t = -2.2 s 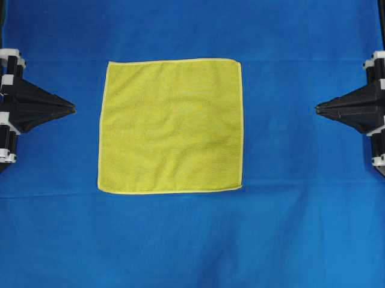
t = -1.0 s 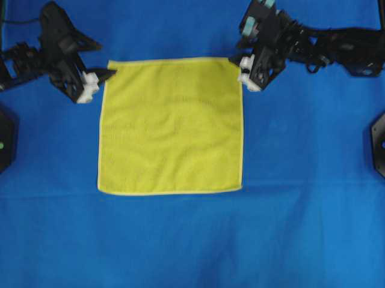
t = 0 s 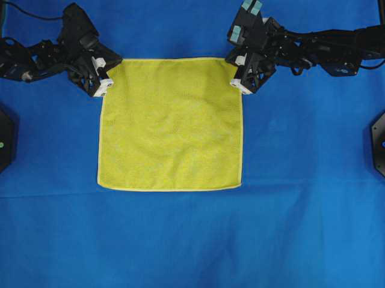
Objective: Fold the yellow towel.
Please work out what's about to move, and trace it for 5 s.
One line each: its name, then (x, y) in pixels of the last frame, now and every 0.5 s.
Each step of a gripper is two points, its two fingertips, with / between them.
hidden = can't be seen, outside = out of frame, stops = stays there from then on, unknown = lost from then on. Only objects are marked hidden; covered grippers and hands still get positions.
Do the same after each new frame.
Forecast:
yellow towel: (171, 125) (170, 121) (170, 125) (170, 144) (169, 155) stops
robot's left gripper: (115, 59)/(117, 62) (113, 47)/(116, 51) (108, 58)/(110, 61) (117, 127)/(118, 131) (112, 174)/(111, 178) (114, 179)/(114, 184) (113, 162)/(109, 198) (116, 111)/(121, 145) (113, 103)/(120, 131) (115, 114)/(119, 134) (115, 123)/(116, 127)
robot's right gripper: (227, 65)/(231, 57) (229, 51)/(234, 42) (229, 58)/(234, 49) (227, 123)/(229, 112) (228, 162)/(229, 150) (228, 166)/(229, 154) (226, 182)/(227, 147) (223, 138)/(231, 107) (228, 130)/(237, 103) (231, 130)/(235, 116) (231, 128)/(234, 118)

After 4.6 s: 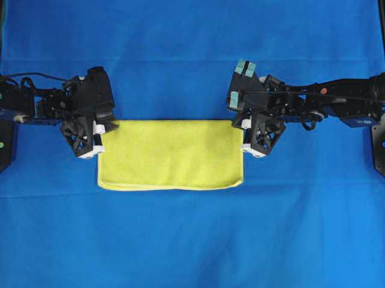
yellow towel: (170, 155) (170, 154) (173, 130) (188, 116) (198, 110) (209, 113) (238, 114) (235, 116) (212, 119) (204, 117) (198, 117)
robot's left gripper: (115, 120)/(118, 131) (117, 121)/(118, 126) (112, 118)/(113, 124) (123, 131)/(123, 137) (182, 174)/(181, 181) (216, 185)/(214, 192) (266, 192)/(264, 198) (222, 186)/(221, 192) (198, 184)/(198, 190) (192, 171)/(189, 205) (171, 150)/(167, 186)
robot's right gripper: (232, 129)/(234, 119) (231, 126)/(234, 116) (239, 112)/(242, 100) (239, 82)/(242, 71) (215, 29)/(219, 18) (198, 21)/(203, 9) (243, 28)/(249, 17) (208, 38)/(212, 28) (192, 37)/(196, 27) (189, 49)/(201, 14) (211, 47)/(223, 12)

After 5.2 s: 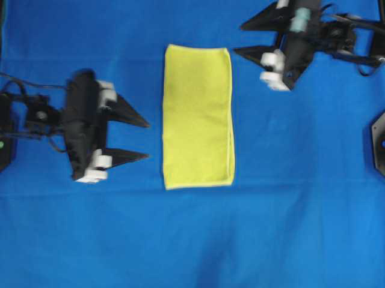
yellow towel: (198, 117) (198, 117) (198, 117) (198, 117) (198, 117) (199, 115) (200, 107) (201, 103) (201, 108) (201, 119) (201, 129)
robot's left gripper: (151, 122)/(149, 160) (107, 87)/(108, 123) (113, 83)/(115, 118) (149, 48)/(160, 77) (171, 36)/(184, 59) (175, 43)/(181, 52) (178, 43)/(181, 47) (179, 27)/(182, 32) (178, 77)/(180, 82) (178, 147)/(178, 153) (180, 153)/(180, 160)
robot's right gripper: (232, 56)/(245, 19) (280, 74)/(293, 41) (270, 72)/(283, 38) (232, 46)/(248, 17) (217, 61)/(232, 35) (220, 52)/(228, 41) (221, 47)/(226, 39) (226, 32)/(232, 23) (229, 72)/(234, 61) (230, 130)/(232, 118) (229, 139)/(231, 128)

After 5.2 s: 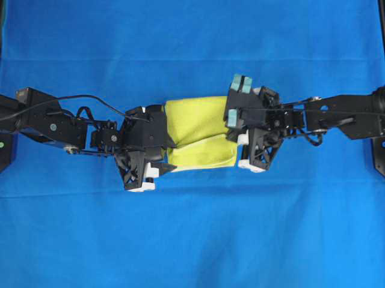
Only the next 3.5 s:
robot's left gripper: (181, 145)/(181, 171) (178, 148)/(176, 175) (127, 131)/(121, 164) (62, 116)/(56, 148) (57, 110)/(52, 141) stops
robot's right gripper: (226, 145)/(228, 130) (229, 163)/(233, 129) (270, 140)/(271, 100) (322, 130)/(322, 90) stops

